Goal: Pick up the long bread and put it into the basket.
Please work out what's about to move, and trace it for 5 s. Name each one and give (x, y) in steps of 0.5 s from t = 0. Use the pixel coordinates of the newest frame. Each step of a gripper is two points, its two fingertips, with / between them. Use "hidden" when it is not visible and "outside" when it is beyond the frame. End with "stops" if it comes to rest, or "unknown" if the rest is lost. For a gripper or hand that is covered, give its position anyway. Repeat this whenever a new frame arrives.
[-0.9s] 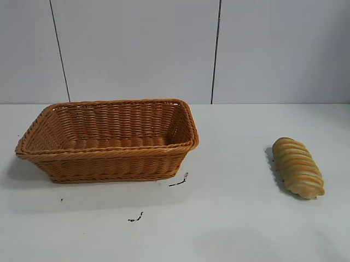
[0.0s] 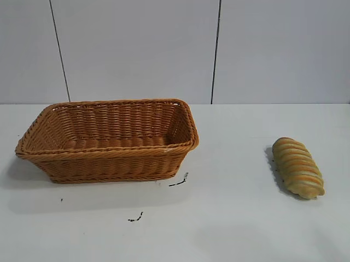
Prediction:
long ridged bread: (298, 168) (298, 168) (298, 168) (298, 168) (298, 168) (298, 168) (297, 168) (302, 138) (298, 88) (255, 64) (197, 87)
black robot gripper: outside outside outside (293, 132)/(348, 134) (278, 149)/(330, 149) (268, 168)/(319, 167) (281, 170)/(309, 167) (295, 140)/(310, 137) (291, 91)/(306, 88) (250, 68)/(264, 64) (194, 94)/(206, 89)

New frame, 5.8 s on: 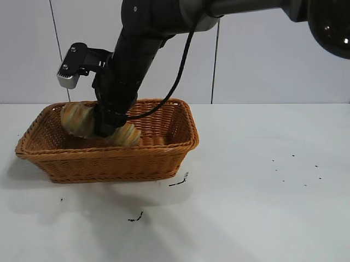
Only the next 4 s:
long ridged bread: (100, 127) (87, 149) stops
black robot gripper: (101, 137)/(109, 132) (89, 125)/(107, 114) (99, 77)/(144, 70) (213, 67)/(255, 64) (245, 60)/(290, 59) (273, 52)/(322, 54) outside outside outside

